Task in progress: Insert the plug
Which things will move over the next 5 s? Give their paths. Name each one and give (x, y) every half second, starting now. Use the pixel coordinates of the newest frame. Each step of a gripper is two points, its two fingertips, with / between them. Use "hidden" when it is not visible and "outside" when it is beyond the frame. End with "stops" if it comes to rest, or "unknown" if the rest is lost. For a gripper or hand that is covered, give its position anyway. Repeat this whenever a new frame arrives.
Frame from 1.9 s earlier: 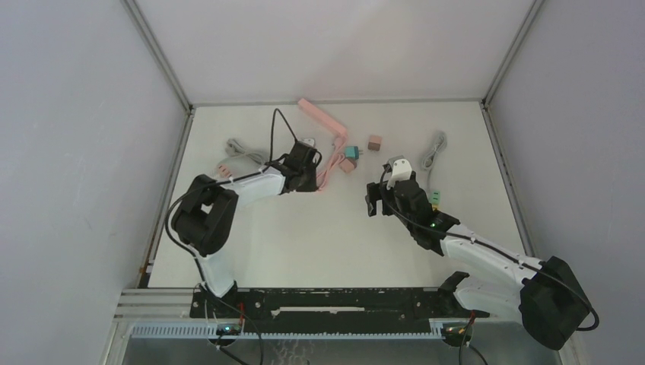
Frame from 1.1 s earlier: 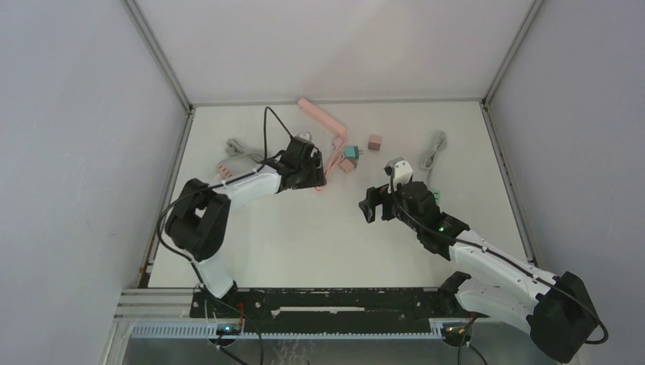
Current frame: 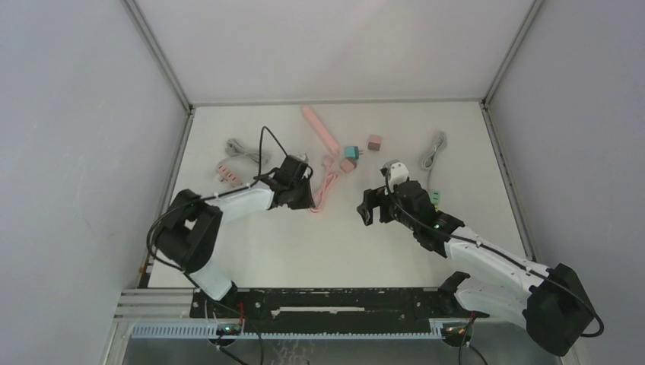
pink power strip: (321, 129) (326, 161) (326, 168) (323, 172) (318, 183) (319, 196) (319, 200) (319, 192) (324, 174) (328, 174) (320, 180)
robot's left gripper: (312, 206)/(313, 205) (307, 241)/(309, 242) (298, 248)/(310, 249) (283, 221)/(299, 216) (287, 207)/(299, 196) (297, 203)/(308, 191) (306, 198)/(312, 192) (311, 191)/(315, 186) (320, 172)/(324, 170) (327, 171)/(332, 170) (318, 183)/(323, 181)
robot's right gripper: (358, 208)/(383, 198) (343, 198)/(366, 192) (334, 196)/(354, 193) (333, 196)/(344, 192) (332, 211)/(338, 206) (332, 219)/(338, 214) (330, 223)/(336, 216) (324, 223)/(341, 206) (333, 194)/(354, 184) (328, 198)/(347, 189) (325, 212)/(335, 205)

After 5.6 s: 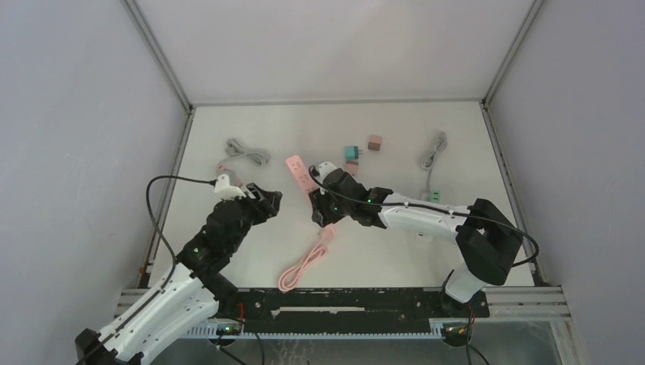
pink power strip: (309, 189) (319, 194) (329, 200) (336, 204) (331, 204) (322, 207) (321, 207) (323, 208) (327, 208) stops
robot's left gripper: (265, 199)/(280, 193) (286, 209)/(301, 205) (300, 206)/(315, 201) (301, 206)/(315, 200) (305, 202)/(318, 195) (309, 206)/(315, 203) (312, 208)/(315, 205) (314, 207)/(317, 205) (318, 206)/(322, 204) (324, 213)/(331, 210) (312, 212)/(324, 206)
robot's right gripper: (313, 218)/(325, 211) (333, 227)/(345, 222) (334, 227)/(346, 221) (334, 228)/(350, 219) (334, 221)/(338, 219) (323, 223)/(326, 221) (324, 224)/(333, 217) (347, 181)/(369, 177) (341, 165)/(362, 164) (350, 168)/(361, 167) (356, 180)/(368, 179)

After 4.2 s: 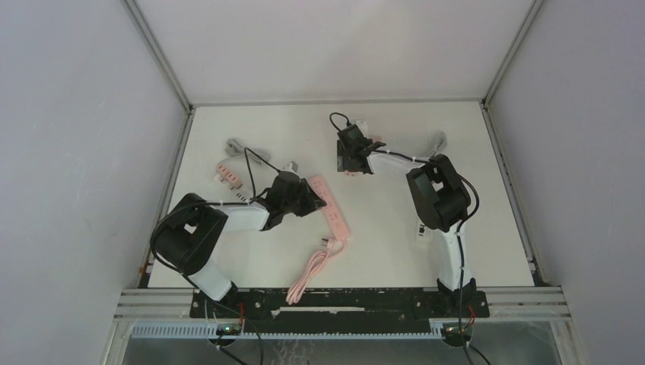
pink plug adapter: (351, 169) (354, 171) (358, 186) (348, 199) (333, 208) (321, 211) (319, 208) (316, 196) (317, 187) stops
robot's left gripper: (322, 206)/(326, 204) (321, 217)/(331, 213) (304, 205)/(316, 199) (301, 201)/(311, 196) (311, 206)/(319, 204) (317, 208)/(323, 206) (319, 205)/(322, 204) (313, 192)/(315, 192) (312, 184)/(313, 183) stops
robot's right gripper: (345, 165)/(363, 165) (352, 171)/(363, 170) (355, 183)/(367, 180) (342, 195)/(352, 187) (328, 210)/(335, 198) (319, 217)/(324, 204) (316, 216)/(322, 202) (315, 213)/(327, 193) (317, 196)/(325, 190) (317, 187)/(318, 185) (319, 185)/(319, 185)

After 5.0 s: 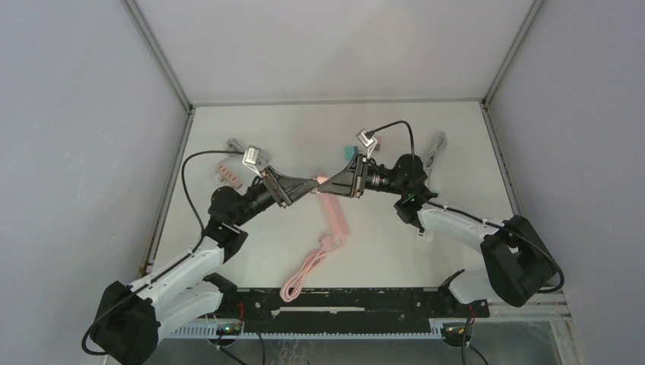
pink plug adapter: (319, 185) (331, 184) (346, 186) (351, 185) (346, 181) (337, 178) stops
robot's left gripper: (316, 181)/(317, 181) (306, 188)/(315, 182) (309, 194)/(323, 187) (316, 196)/(326, 192) (321, 195)/(323, 194) (324, 196)/(325, 195) (326, 195)/(327, 194) stops
robot's right gripper: (319, 186)/(319, 185) (332, 185)/(334, 184) (348, 187)/(352, 186) (352, 189)/(357, 188) (345, 182)/(351, 181) (335, 178)/(342, 177) stops

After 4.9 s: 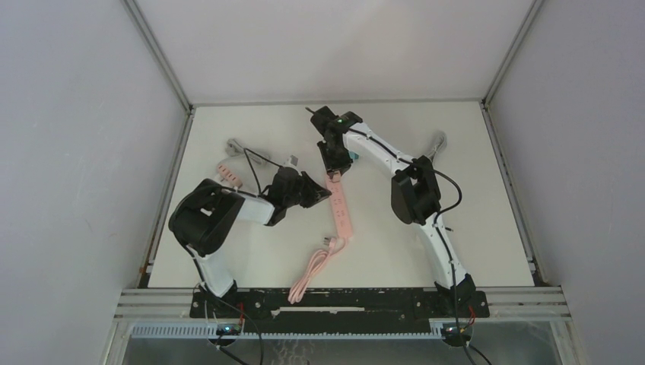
pink plug adapter: (335, 175) (335, 178) (337, 180) (338, 185) stops
robot's left gripper: (330, 194)/(331, 194) (331, 195)/(332, 194) (336, 205)/(337, 204) (328, 212)/(334, 208) (325, 209)/(330, 205) (328, 204)/(332, 200) stops
robot's right gripper: (333, 177)/(340, 175) (334, 179)/(341, 177) (335, 182)/(342, 179) (335, 189)/(342, 186) stops

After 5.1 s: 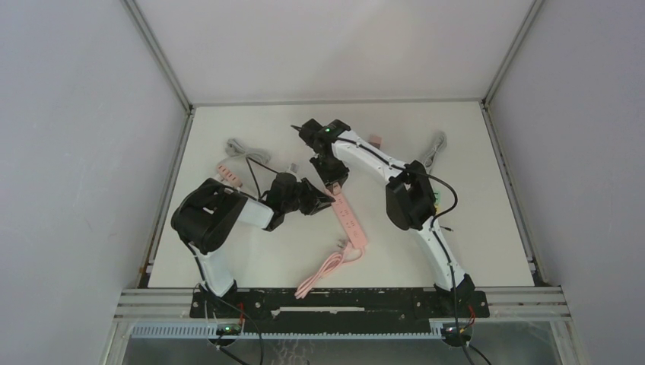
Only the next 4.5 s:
robot's right gripper: (333, 191)/(340, 188) (332, 192)/(338, 188) (333, 189)/(340, 187) (332, 191)/(339, 188) (332, 191)/(338, 188) (326, 191)/(342, 184) (324, 170)/(348, 162) (344, 150)/(368, 147) (343, 153)/(361, 150) (347, 158)/(361, 156)

